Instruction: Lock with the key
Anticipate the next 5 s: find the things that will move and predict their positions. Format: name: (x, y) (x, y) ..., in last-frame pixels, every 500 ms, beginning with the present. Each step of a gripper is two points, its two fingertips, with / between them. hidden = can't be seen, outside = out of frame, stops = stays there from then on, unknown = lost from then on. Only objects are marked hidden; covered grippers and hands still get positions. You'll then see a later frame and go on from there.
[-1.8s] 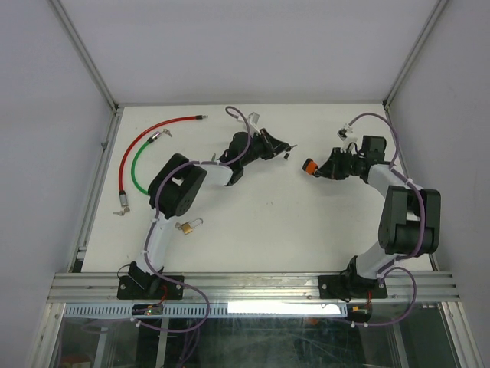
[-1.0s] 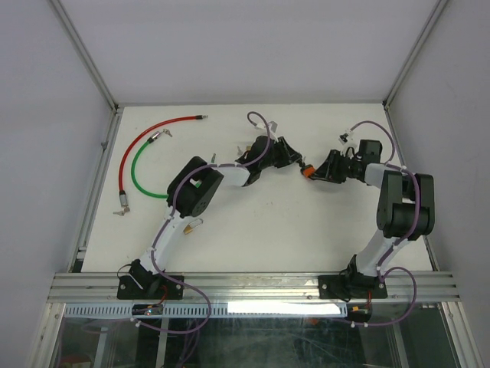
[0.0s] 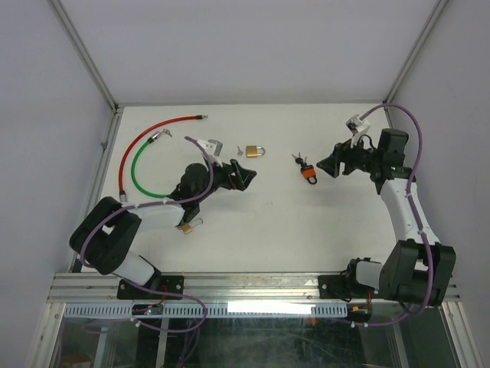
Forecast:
green cable lock: (171, 168) (171, 168) (171, 168) (171, 168) (172, 169) (179, 169) (197, 174) (218, 183) (235, 185) (248, 185) (251, 183)
silver cable-lock keys: (167, 133) (167, 133) (167, 133) (167, 133) (167, 133) (169, 133) (185, 137) hidden hidden (222, 150) (223, 149)
robot's left gripper: (236, 167)/(256, 172) (216, 177)/(235, 178) (199, 161)/(222, 161) (202, 172)/(214, 174) (208, 174)/(209, 174) (219, 168)/(220, 169) (231, 169)/(232, 169) (252, 172)/(253, 172) (271, 173)/(272, 173) (284, 166)/(285, 165) (289, 165)/(290, 165)
robot's right gripper: (317, 164)/(329, 156) (296, 180)/(302, 167) (296, 182)/(302, 170) (296, 183)/(302, 171) (296, 183)/(302, 171) (296, 183)/(302, 171) (295, 183)/(300, 171) (290, 186)/(295, 175) (278, 187)/(286, 178) (276, 181)/(285, 175) (281, 178)/(282, 177)

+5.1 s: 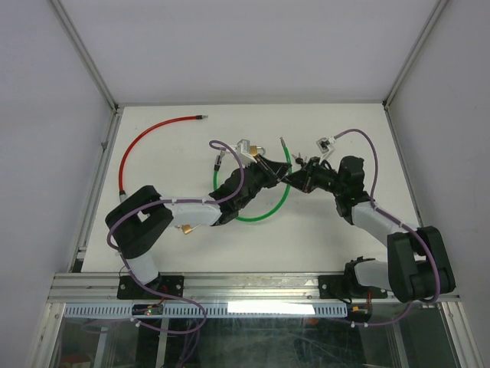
silver cable-lock keys: (224, 149) hidden (224, 152) (224, 152) (224, 152) (224, 153) (224, 154) (229, 153) (238, 151) (241, 148) (243, 148)
robot's left gripper: (289, 165)/(290, 164) (270, 163)/(287, 161) (205, 177)/(225, 175) (207, 180)/(220, 177) (212, 173)/(221, 171) (215, 172)/(224, 172) (219, 173)/(220, 173) (219, 172)/(220, 172) (232, 171)/(234, 172) (231, 168)/(233, 169) (234, 166)/(235, 167)
robot's right gripper: (282, 177)/(282, 177) (288, 174)/(289, 174) (289, 175)/(289, 175) (288, 177)/(289, 176) (288, 177)/(289, 176) (288, 177)/(289, 176) (288, 177)/(289, 176) (287, 178)/(288, 177) (276, 189)/(276, 187) (270, 195)/(270, 194) (268, 198)/(268, 196)

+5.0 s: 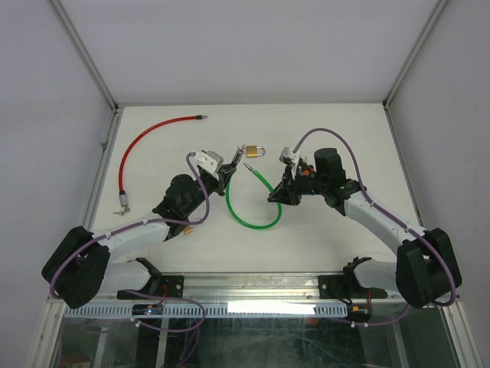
green cable lock: (253, 192) (254, 192) (254, 192) (255, 194) (256, 196) (258, 197) (260, 195) (262, 190) (265, 191) (269, 193) (272, 193)
silver cable-lock keys: (243, 148) (246, 149) (249, 151) (251, 153) (256, 155) (262, 158) (271, 160) (282, 161) (286, 166) (293, 172) (296, 174)
robot's left gripper: (234, 167)/(235, 167) (238, 168)/(239, 169) (238, 168)/(240, 169) (239, 170)/(240, 171) (244, 174)/(245, 175) (246, 176)/(247, 177) (255, 174)/(256, 175) (260, 175)/(261, 177) (263, 178)/(264, 179) (270, 184)/(271, 186) (272, 183)/(273, 185)
robot's right gripper: (268, 198)/(268, 196) (268, 198)/(268, 197) (268, 198)/(268, 197) (269, 197)/(269, 196) (269, 199)/(270, 198) (270, 200)/(271, 199) (277, 198)/(277, 196) (278, 193)/(278, 191) (282, 196)/(282, 194) (283, 196)/(286, 184) (302, 199)/(304, 180)

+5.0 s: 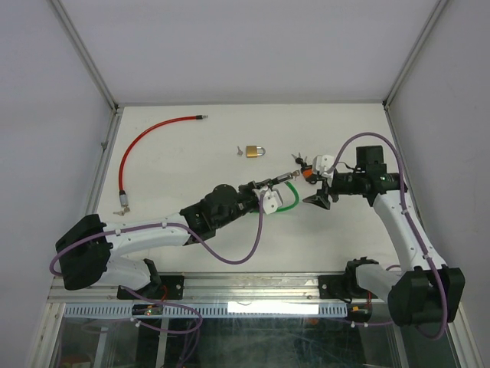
green cable lock: (272, 193) (272, 193) (272, 193) (273, 193) (273, 194) (273, 196) (269, 197) (265, 196) (264, 196) stops
robot's left gripper: (272, 183)/(273, 185) (272, 183)/(273, 185) (273, 184)/(274, 185) (274, 183)/(274, 185) (274, 184)/(275, 186) (274, 187)/(275, 189) (273, 186)/(274, 188) (272, 183)/(273, 185) (272, 184)/(273, 189) (263, 177)/(271, 200) (269, 184)/(270, 187)
robot's right gripper: (303, 199)/(306, 180) (306, 181)/(311, 168) (303, 173)/(306, 165) (298, 175)/(300, 170) (298, 174)/(298, 174) (298, 179)/(298, 179) (297, 179)/(297, 179) (300, 176)/(300, 176) stops

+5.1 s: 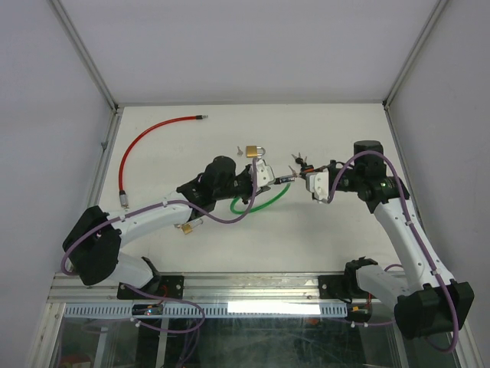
green cable lock: (261, 195) (263, 195) (264, 198) (263, 203) (257, 204) (256, 207) (263, 205) (263, 209) (264, 210) (268, 205) (272, 201)
silver cable-lock keys: (296, 173) (297, 171) (300, 175) (304, 180) (307, 177) (309, 173) (333, 162) (343, 174) (338, 185) hidden hidden
robot's left gripper: (269, 184)/(269, 187) (270, 181)/(271, 184) (269, 185)/(270, 187) (272, 189)/(272, 192) (264, 190)/(265, 192) (260, 194)/(260, 196) (259, 191)/(260, 193) (258, 195)/(259, 197) (258, 195)/(259, 197) (260, 192)/(260, 193) (264, 187)/(264, 188)
robot's right gripper: (300, 175)/(300, 174) (302, 171)/(302, 170) (302, 174)/(302, 174) (307, 179)/(307, 178) (313, 179)/(313, 179) (311, 173)/(311, 173) (338, 164)/(338, 164) (345, 176)/(345, 176) (343, 169)/(352, 170) (312, 181)/(319, 160) (288, 193)/(292, 180)

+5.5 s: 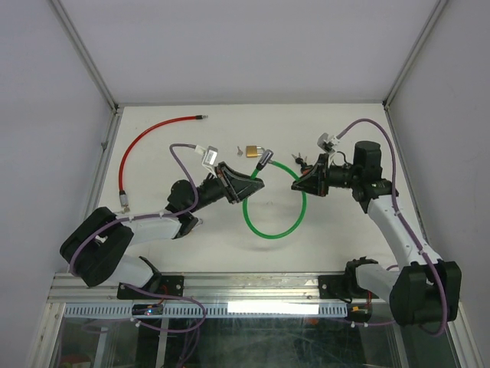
green cable lock: (275, 196) (305, 189) (336, 182) (347, 186) (345, 190) stops
robot's left gripper: (262, 180)/(263, 182) (242, 176)/(250, 185) (229, 180)/(243, 190) (228, 185)/(242, 195) (222, 177)/(240, 187) (205, 151)/(220, 149) (188, 128)/(201, 112) (171, 128)/(182, 108) (178, 120)/(182, 106) (160, 132)/(166, 117) (114, 166)/(120, 145)
robot's right gripper: (292, 185)/(293, 184) (318, 168)/(319, 167) (358, 176)/(359, 176) (370, 183)/(379, 184) (363, 159)/(376, 157) (327, 162)/(334, 155) (326, 163)/(333, 156) (324, 163)/(331, 156) (322, 164)/(329, 156) (319, 165)/(326, 157) (316, 166)/(323, 159)

